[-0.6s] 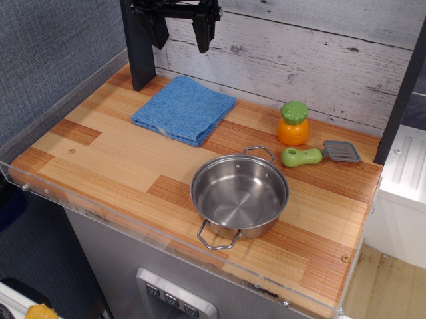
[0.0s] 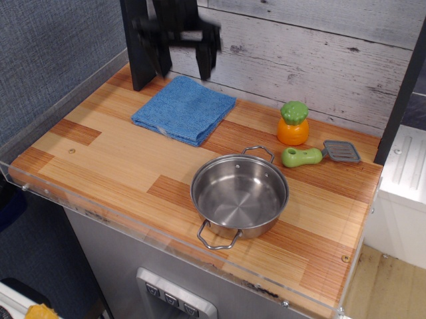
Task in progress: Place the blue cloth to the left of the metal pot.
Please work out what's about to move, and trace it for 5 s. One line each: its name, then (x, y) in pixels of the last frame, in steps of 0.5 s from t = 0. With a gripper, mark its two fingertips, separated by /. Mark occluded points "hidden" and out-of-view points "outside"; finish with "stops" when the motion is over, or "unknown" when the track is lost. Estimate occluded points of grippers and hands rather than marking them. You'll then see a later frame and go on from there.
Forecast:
blue cloth: (184, 110) (184, 110) (184, 110) (182, 112) (171, 122) (160, 133) (148, 146) (136, 159) (124, 172) (123, 175) (121, 182)
black gripper: (164, 76)/(205, 80) (163, 97)/(203, 102) (162, 118)/(200, 124) (160, 121)/(198, 127) (148, 134)/(187, 140) (137, 145)/(177, 152) (124, 158)/(165, 165) (111, 171)/(153, 177) (98, 183)/(141, 190) (95, 186)/(139, 193) (89, 188)/(135, 195)

